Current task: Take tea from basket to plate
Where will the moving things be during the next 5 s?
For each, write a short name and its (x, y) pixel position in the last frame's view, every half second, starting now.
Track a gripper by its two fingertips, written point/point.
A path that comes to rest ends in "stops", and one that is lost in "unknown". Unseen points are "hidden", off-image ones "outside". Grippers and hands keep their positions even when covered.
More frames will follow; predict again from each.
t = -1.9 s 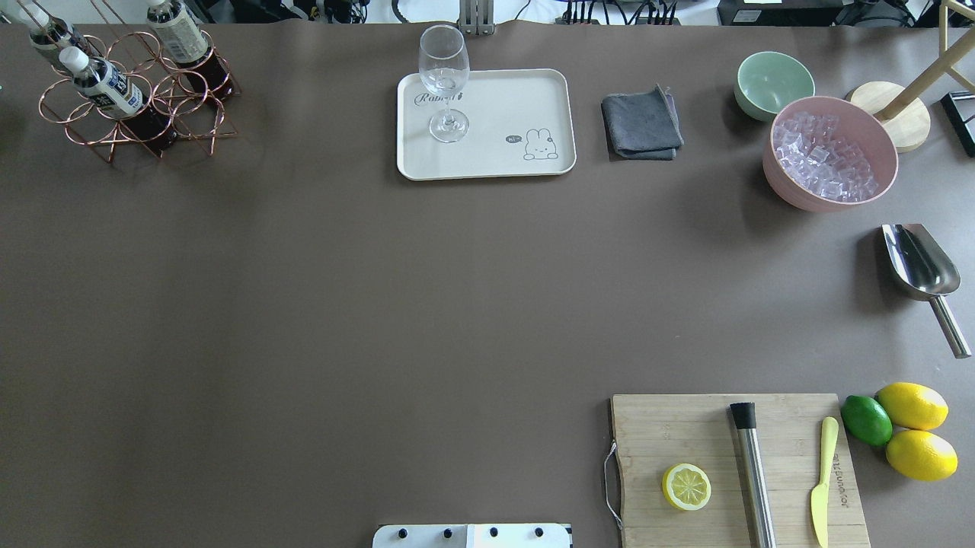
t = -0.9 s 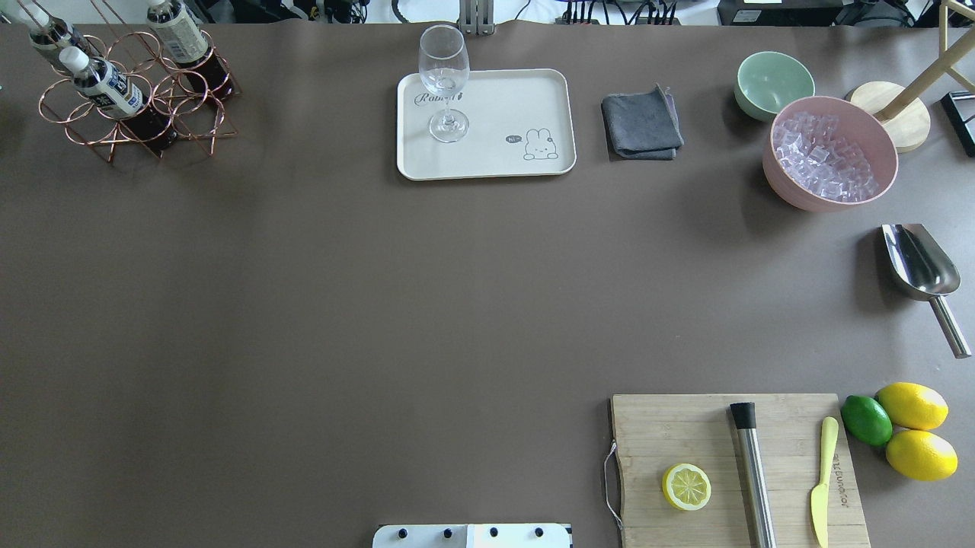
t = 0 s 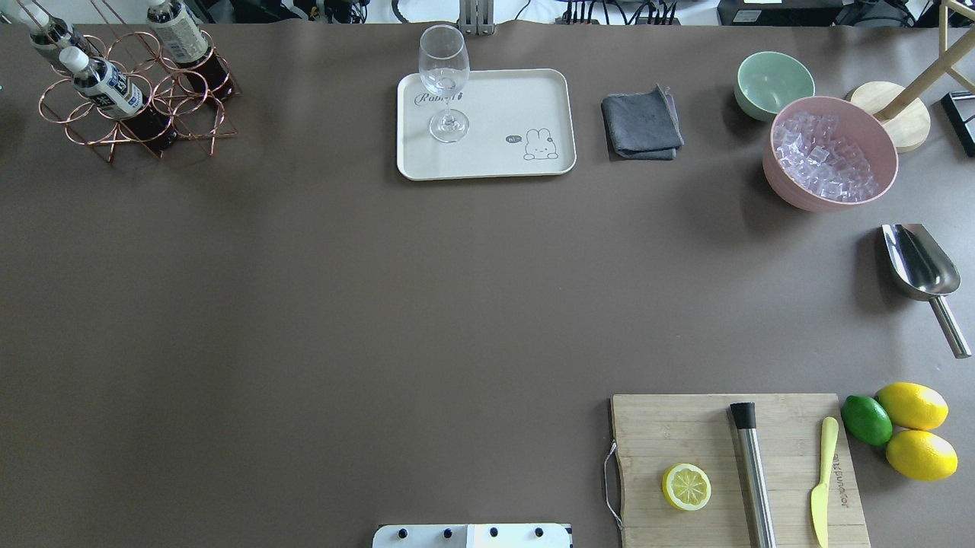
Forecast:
copper wire basket: (134, 94) (134, 94) (134, 94) (134, 94) (134, 94) (134, 94) (134, 94) (131, 93) (120, 89) (118, 89) (167, 115)
tea bottle with white cap: (189, 46) (189, 46) (189, 46) (189, 46) (189, 46) (189, 46) (189, 46) (186, 45) (178, 43) (177, 43) (219, 57)
tea bottle with white cap: (120, 102) (120, 102) (120, 102) (120, 102) (120, 102) (120, 102) (120, 102) (117, 100) (106, 92) (103, 89) (152, 115)
tea bottle with white cap: (64, 50) (64, 50) (64, 50) (64, 50) (64, 50) (64, 50) (64, 50) (61, 50) (49, 47) (45, 50) (86, 80)

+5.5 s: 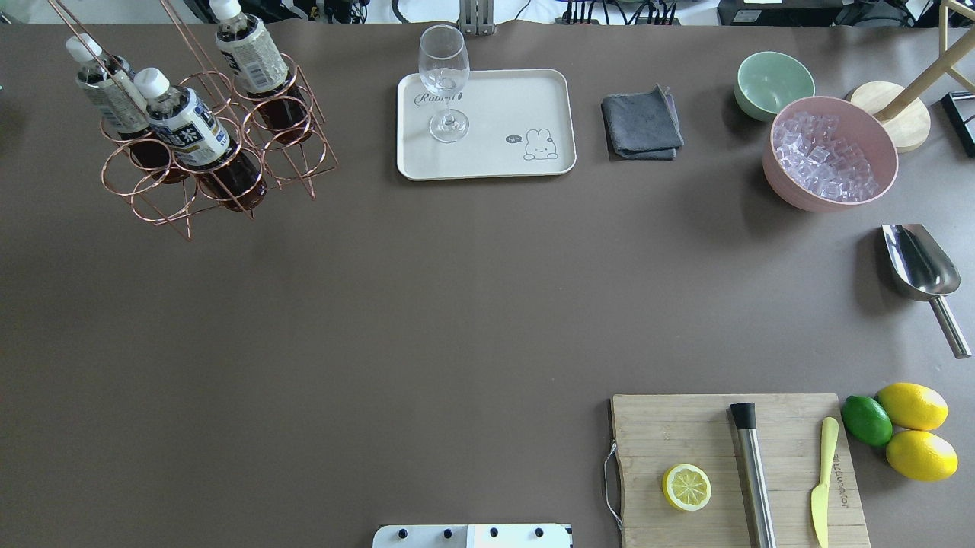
copper wire basket: (215, 140) (288, 183) (353, 219) (400, 245) (432, 267) (455, 290) (472, 311) stops
tea bottle with white cap: (262, 72) (342, 124) (414, 170) (464, 201) (495, 226) (517, 248) (533, 266) stops
tea bottle with white cap: (201, 142) (279, 194) (347, 236) (394, 262) (426, 288) (449, 313) (466, 335) stops
tea bottle with white cap: (126, 110) (209, 153) (283, 188) (336, 210) (367, 230) (389, 251) (405, 271) stops
left gripper: outside outside (282, 102)/(281, 83) (357, 150)/(356, 132) (406, 187)/(406, 170) (436, 221)/(436, 204) (456, 250)/(456, 233) stops
right gripper: outside outside outside outside outside outside outside outside outside (808, 167)/(873, 182) (666, 165)/(735, 186)

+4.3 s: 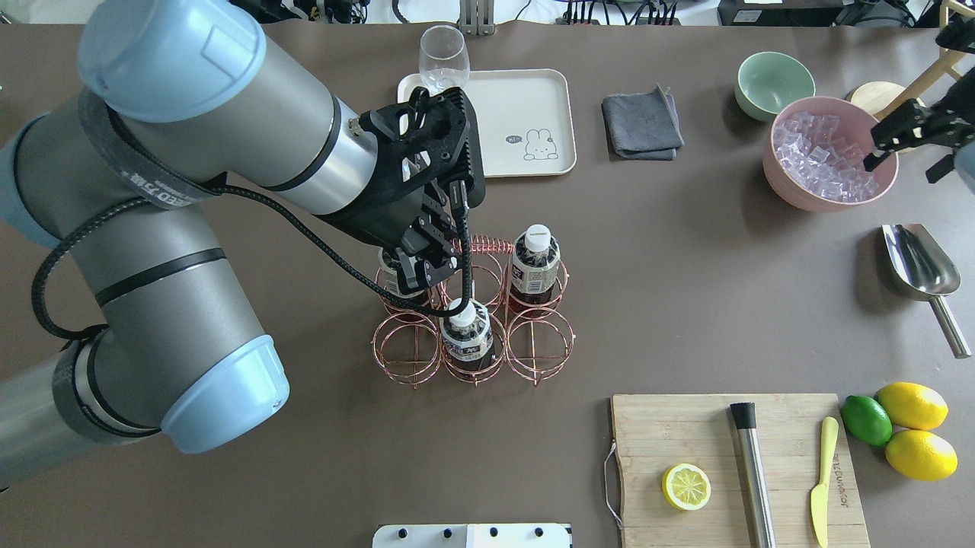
copper wire basket: (472, 312) (472, 312) (472, 312) (472, 312) (472, 312) (472, 312) (474, 311) (479, 307) (489, 306) (490, 298) (455, 263)
tea bottle with white cap: (533, 266) (533, 266) (533, 266) (533, 266) (533, 266) (533, 266) (536, 254) (542, 220) (544, 170) (545, 92) (557, 66)
tea bottle with white cap: (468, 335) (468, 335) (468, 335) (468, 335) (468, 335) (468, 335) (470, 333) (476, 326) (486, 326) (484, 324) (448, 290)
tea bottle with white cap: (405, 271) (405, 271) (405, 271) (405, 271) (405, 271) (405, 271) (405, 271) (404, 271) (410, 275) (413, 270) (377, 238)
left gripper: (457, 254)/(457, 237) (457, 253)/(457, 237) (457, 253)/(457, 236) (457, 253)/(457, 236) (457, 253)/(457, 236) (457, 253)/(457, 236) (457, 252)/(456, 235) (456, 251)/(454, 234) (456, 249)/(452, 232) (441, 233)/(438, 216) (390, 187)/(386, 168)
right gripper: (867, 167)/(929, 180) (725, 166)/(792, 184) (592, 166)/(663, 192) (531, 190)/(602, 219) (503, 226)/(567, 250) (510, 243)/(554, 257) (519, 231)/(554, 242) (530, 188)/(565, 201) (537, 131)/(570, 145) (538, 52)/(569, 65) (552, 34)/(581, 44)

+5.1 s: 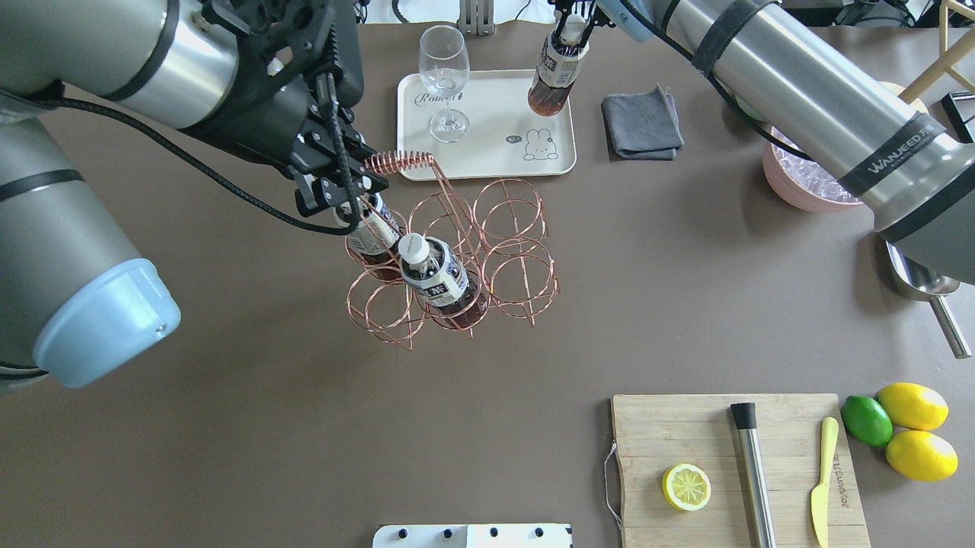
copper wire basket: (448, 256) (326, 183) (205, 150) (106, 122) (75, 101) (100, 92) (119, 87) (129, 88) (132, 91) stops
tea bottle with white cap: (558, 67) (545, 71) (537, 76) (530, 81) (525, 86) stops
tea bottle with white cap: (442, 283) (317, 207) (190, 167) (87, 133) (52, 110) (77, 97) (97, 89) (107, 91) (112, 95) stops
tea bottle with white cap: (370, 233) (240, 161) (117, 120) (34, 94) hidden hidden (67, 32) (68, 34) (66, 40) (62, 47) (61, 50)
left gripper: (375, 174)/(370, 155) (220, 80)/(216, 62) outside outside outside outside outside outside outside outside outside
right gripper: (553, 37)/(582, 46) (544, 44)/(571, 51) (535, 49)/(561, 56) (526, 53)/(552, 60) (520, 57)/(546, 62) (515, 57)/(543, 62) (524, 61)/(556, 59) (557, 69)/(596, 48) (663, 133)/(714, 113) (793, 214)/(856, 201) outside

